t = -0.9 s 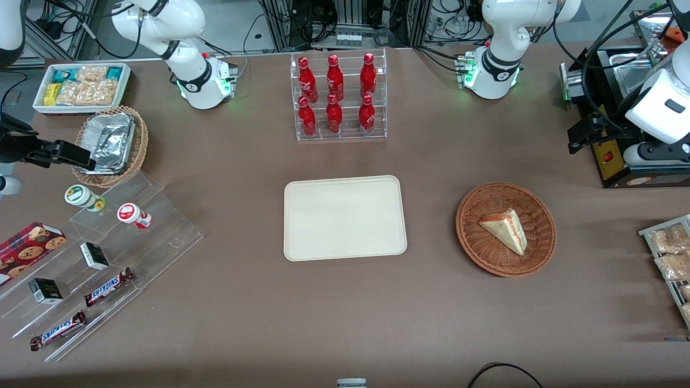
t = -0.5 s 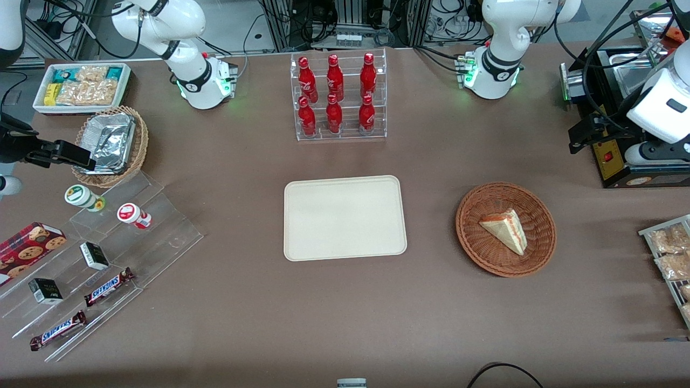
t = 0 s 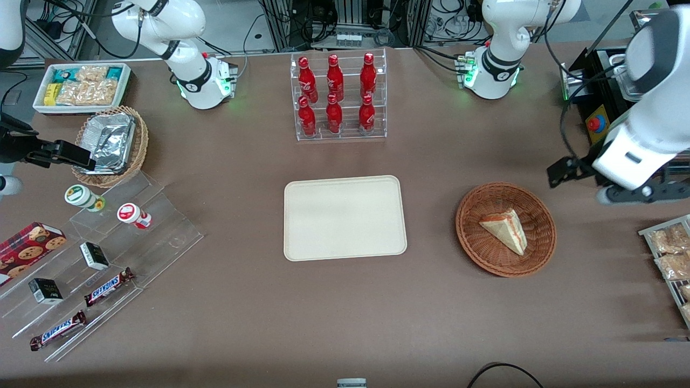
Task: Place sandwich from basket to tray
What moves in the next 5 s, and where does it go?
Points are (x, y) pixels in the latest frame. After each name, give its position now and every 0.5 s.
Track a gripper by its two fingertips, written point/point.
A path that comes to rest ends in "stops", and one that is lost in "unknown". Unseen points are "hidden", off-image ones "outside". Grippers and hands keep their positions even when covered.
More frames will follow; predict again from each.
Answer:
triangular sandwich: (507, 231) (507, 231) (507, 231) (507, 231) (507, 231) (508, 235) (509, 239) (485, 230) (443, 220) (395, 216) (367, 217)
gripper: (553, 183)/(596, 180) (526, 211)/(558, 200) (515, 210)/(540, 194) (508, 218)/(529, 202) (502, 224)/(523, 208) (500, 229)/(515, 216) (506, 232)/(511, 227) (499, 219)/(504, 217) (440, 207)/(445, 205) (376, 192)/(381, 191) (353, 196)/(358, 196)

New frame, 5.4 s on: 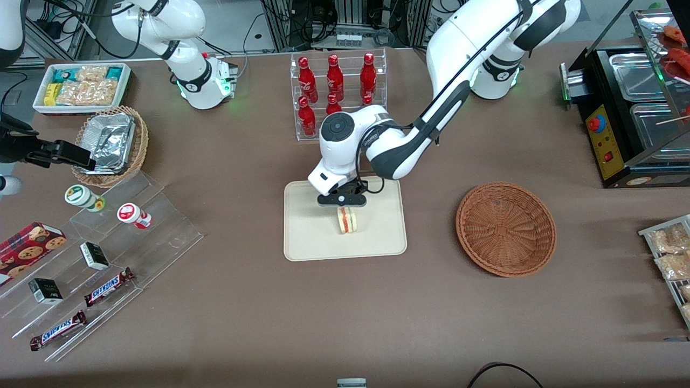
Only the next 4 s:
gripper: (343, 199)/(347, 199) (338, 202)/(343, 202) (329, 205)/(349, 204) (327, 208)/(358, 202) (386, 207)/(420, 192) (463, 192)/(502, 180) (557, 178)/(602, 172) (578, 166)/(624, 163) (584, 150)/(630, 147)

